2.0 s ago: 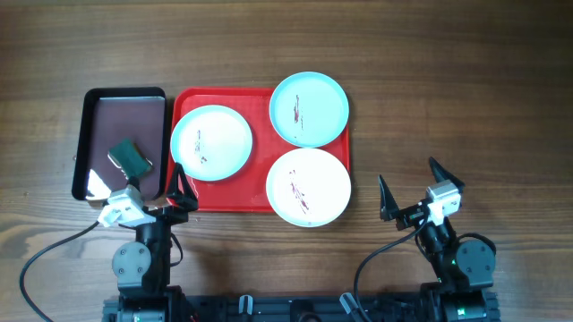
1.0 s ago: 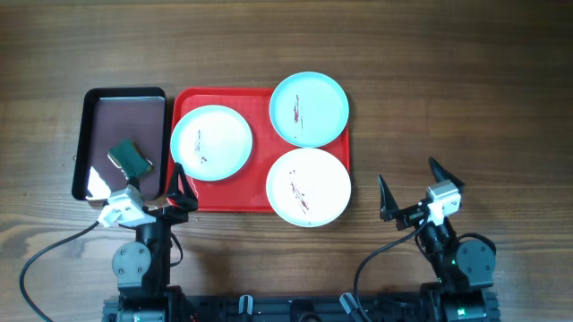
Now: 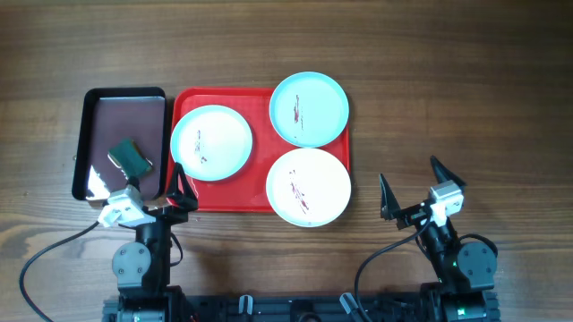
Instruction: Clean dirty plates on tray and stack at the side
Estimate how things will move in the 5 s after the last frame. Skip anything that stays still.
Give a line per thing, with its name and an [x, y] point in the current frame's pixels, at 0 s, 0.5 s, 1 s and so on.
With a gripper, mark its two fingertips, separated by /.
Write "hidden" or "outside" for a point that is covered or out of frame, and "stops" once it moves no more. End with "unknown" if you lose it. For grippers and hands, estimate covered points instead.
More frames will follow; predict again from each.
robot's left gripper: [135, 176]/[175, 165] [131, 173]/[174, 162] [113, 148]/[161, 128] [126, 133]/[173, 112] [124, 136]/[170, 114] [88, 149]/[131, 120] [88, 152]/[131, 123] [88, 152]/[131, 123] [99, 153]/[134, 126] [112, 165]/[137, 145] [127, 166]/[141, 155]
robot's right gripper: [382, 174]/[429, 157] [386, 169]/[433, 150] [384, 128]/[431, 114] [364, 99]/[406, 84] [300, 113]/[333, 104] [250, 123]/[267, 119] [248, 135]/[258, 133] [248, 138]/[255, 136] [248, 136]/[248, 136] stops

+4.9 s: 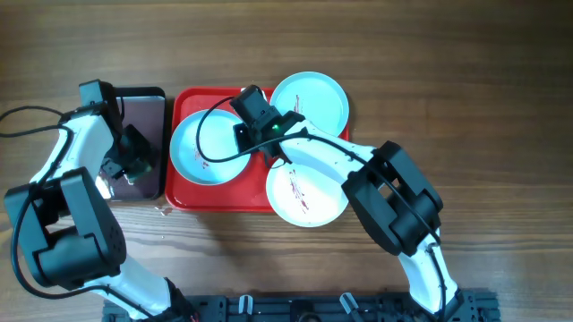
green sponge: [133, 161] [134, 163] [144, 160] [175, 150] [202, 164] [240, 162] [235, 129] [211, 145] [245, 159] [213, 167] [201, 140]
robot's left gripper: [126, 169]/[143, 155] [132, 165]/[140, 159] [137, 162]/[137, 162] [183, 139]/[183, 139] [202, 160]/[203, 160] [241, 161]/[241, 161] [224, 135]/[224, 135] [211, 144]/[212, 144] [246, 160]/[246, 160] [208, 166]/[208, 166] [185, 141]/[185, 141]

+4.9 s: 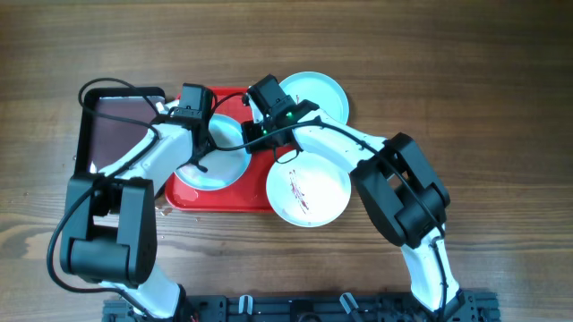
light blue plate: [211, 152] [215, 145] [218, 150] [220, 155] [219, 134] [224, 107] [235, 86] [233, 137] [303, 79] [395, 119] [395, 134]
green sponge: [199, 143] [208, 127] [182, 127] [157, 128] [156, 146] [156, 144] [154, 145] [157, 147] stops
robot's left gripper: [186, 148]/[186, 148] [208, 126]/[208, 126] [218, 127]/[219, 127] [151, 126]/[151, 126] [150, 141]/[150, 141] [150, 141]/[150, 140] [151, 142]/[151, 142] stops
robot's right gripper: [248, 141]/[248, 141] [251, 138]/[251, 138] [251, 138]/[252, 138] [258, 143]/[258, 143] [255, 118]/[255, 118] [247, 98]/[248, 98] [251, 80]/[252, 80] [252, 116]/[252, 116] [351, 69]/[351, 69] [436, 128]/[436, 128] [427, 152]/[437, 158]

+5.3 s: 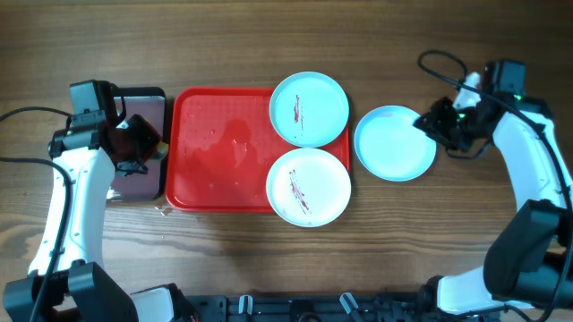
white plate: [308, 187] [308, 187] [303, 188] [284, 187] [258, 179] [232, 171] [221, 168] [221, 169] [223, 176] [225, 183] [225, 185]
green sponge: [157, 149] [157, 149] [157, 149] [157, 150] [157, 150] [157, 150] [165, 150] [189, 151] [205, 162] [214, 179] [233, 196]
robot's left gripper: [151, 145]/[151, 145] [151, 145]/[151, 145] [151, 145]/[151, 145] [151, 145]/[151, 145] [151, 145]/[151, 145] [151, 145]/[151, 145] [161, 143]/[161, 143] [186, 145]/[186, 145] [204, 155]/[205, 155] [213, 178]/[213, 178] [238, 191]/[238, 192]
robot's right gripper: [413, 124]/[425, 132] [348, 178]/[362, 181] [346, 190]/[346, 190] [305, 183]/[305, 183] [284, 164]/[284, 164] [260, 168]/[271, 170] [263, 157]/[276, 155] [259, 165]/[264, 164] [260, 163]/[260, 163] stops

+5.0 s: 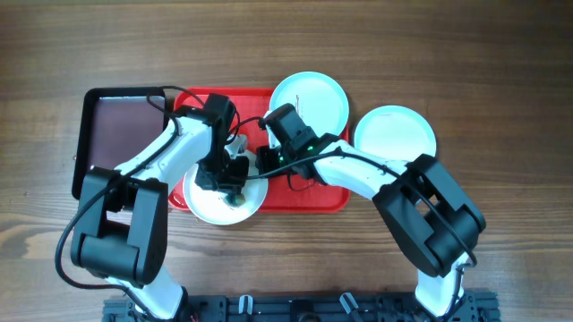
white plate: [225, 185] [219, 180] [216, 170] [213, 161] [214, 156] [218, 151] [219, 148] [217, 152] [215, 156] [216, 157] [217, 163]
green sponge: [235, 197] [228, 195] [221, 184] [214, 172] [212, 169] [212, 164] [207, 158] [197, 162] [189, 165] [202, 152] [205, 162]
robot's left gripper: [238, 193]/[238, 193] [230, 197]/[231, 197] [218, 172]/[218, 171] [207, 168]/[207, 168] [213, 164]/[213, 164] [214, 163]/[214, 163] [218, 152]/[218, 152] [215, 157]/[215, 157] [187, 162]/[187, 162] [229, 145]/[229, 145] [197, 160]/[197, 160]
robot's right gripper: [258, 164]/[259, 164] [255, 166]/[256, 166] [257, 158]/[257, 158] [252, 151]/[258, 150] [248, 148]/[256, 146] [255, 143]/[255, 143] [257, 141]/[258, 141] [255, 143]/[255, 143] stops

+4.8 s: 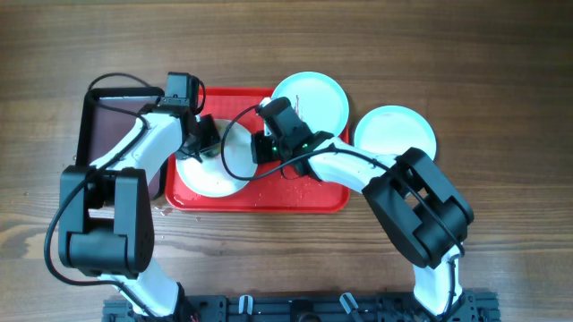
white plate: [217, 158] [218, 168] [217, 162] [225, 156] [233, 150] [239, 135] [244, 115] [244, 126] [241, 142] [236, 148] [232, 153]
green sponge: [209, 146] [201, 182] [223, 149] [204, 136] [185, 123] [179, 122] [181, 128] stops
robot's left gripper: [206, 144]/[206, 144] [200, 178]/[200, 178] [220, 146]/[220, 146] [183, 116]/[183, 116] [172, 106]/[172, 106] [175, 122]/[176, 122] stops
robot's right gripper: [255, 144]/[255, 144] [252, 146]/[253, 146] [253, 145]/[254, 145] [258, 152]/[258, 152] [274, 146]/[275, 146] [268, 127]/[269, 127] [277, 114]/[277, 114] [272, 98]/[272, 97] [272, 129]/[272, 129] [252, 156]/[264, 152] [244, 148]/[259, 139]

